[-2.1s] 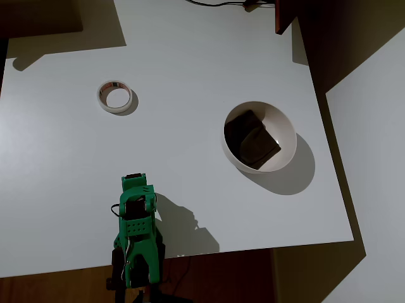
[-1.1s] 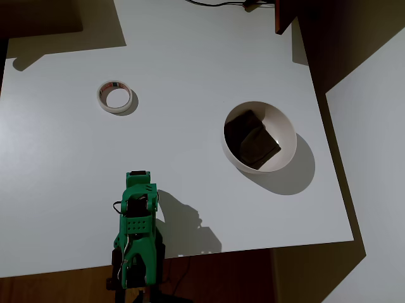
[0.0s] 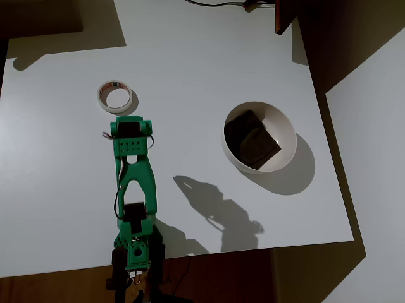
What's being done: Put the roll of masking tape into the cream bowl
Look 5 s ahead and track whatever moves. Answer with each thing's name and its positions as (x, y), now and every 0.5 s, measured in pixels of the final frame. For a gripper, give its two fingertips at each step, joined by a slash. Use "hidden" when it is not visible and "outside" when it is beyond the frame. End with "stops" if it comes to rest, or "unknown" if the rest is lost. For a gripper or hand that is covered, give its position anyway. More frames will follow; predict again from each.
roll of masking tape: (115, 97) (115, 97) (115, 97) (115, 97) (115, 97) (115, 97) (115, 97) (115, 97) (115, 96) (113, 95) (117, 88)
gripper: (133, 140)/(133, 140) (130, 121)/(130, 121) (134, 104)/(134, 104) (125, 96)/(125, 96) (119, 101)/(118, 95) (117, 107)/(116, 98) (116, 110)/(116, 101) (117, 112)/(116, 105) (117, 114)/(116, 107) (115, 112)/(115, 110) (110, 107)/(109, 104)

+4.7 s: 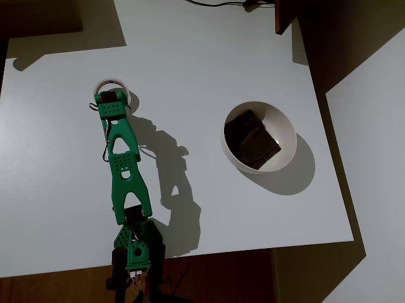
roll of masking tape: (112, 95) (120, 83) (128, 71) (147, 62) (215, 84) (274, 116) (292, 131) (282, 131) (271, 137) (264, 141) (264, 141)
gripper: (113, 112)/(113, 109) (108, 98)/(108, 96) (104, 86)/(103, 83) (142, 83)/(143, 80) (210, 102)/(212, 99) (261, 129)/(264, 127) (280, 142)/(282, 141) (269, 141)/(271, 140) (268, 142)/(276, 136) (262, 137)/(262, 137) (223, 107)/(223, 107)

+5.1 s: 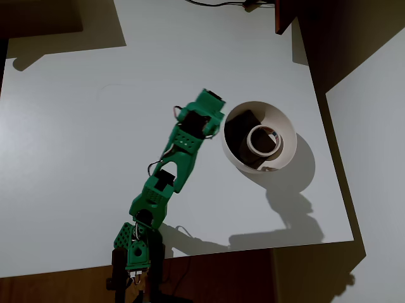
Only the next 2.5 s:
gripper: (212, 103)/(212, 103) (143, 90)/(143, 90) (127, 121)/(127, 121) (130, 143)/(130, 143) (134, 171)/(134, 171) (136, 180)/(136, 180)

